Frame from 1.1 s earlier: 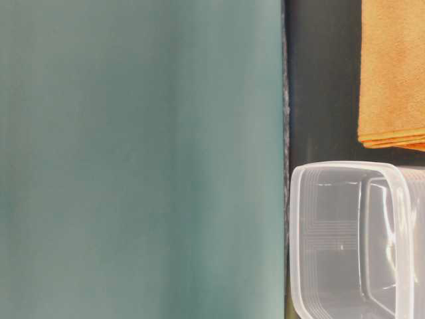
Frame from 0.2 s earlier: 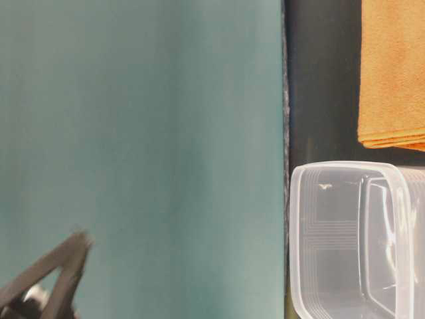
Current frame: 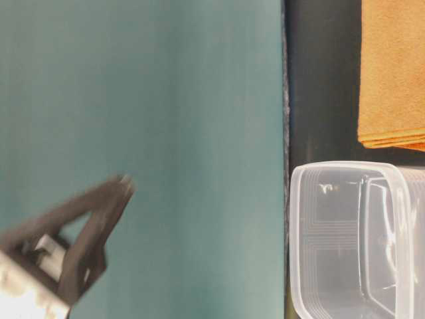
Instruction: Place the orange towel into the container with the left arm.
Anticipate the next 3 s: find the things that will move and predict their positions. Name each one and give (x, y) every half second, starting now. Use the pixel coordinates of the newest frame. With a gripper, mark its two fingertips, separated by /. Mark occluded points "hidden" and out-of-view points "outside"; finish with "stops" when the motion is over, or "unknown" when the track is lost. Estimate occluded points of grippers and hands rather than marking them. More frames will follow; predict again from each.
orange towel: (394, 70) (394, 70) (387, 68) (370, 62) (351, 57) (182, 182) (311, 255)
robot gripper: (125, 175)/(132, 185) (263, 70)/(253, 87) (359, 35)/(341, 43) (342, 32)/(332, 39) (324, 30)/(323, 36) (159, 191)/(160, 198) (292, 270)/(292, 278)

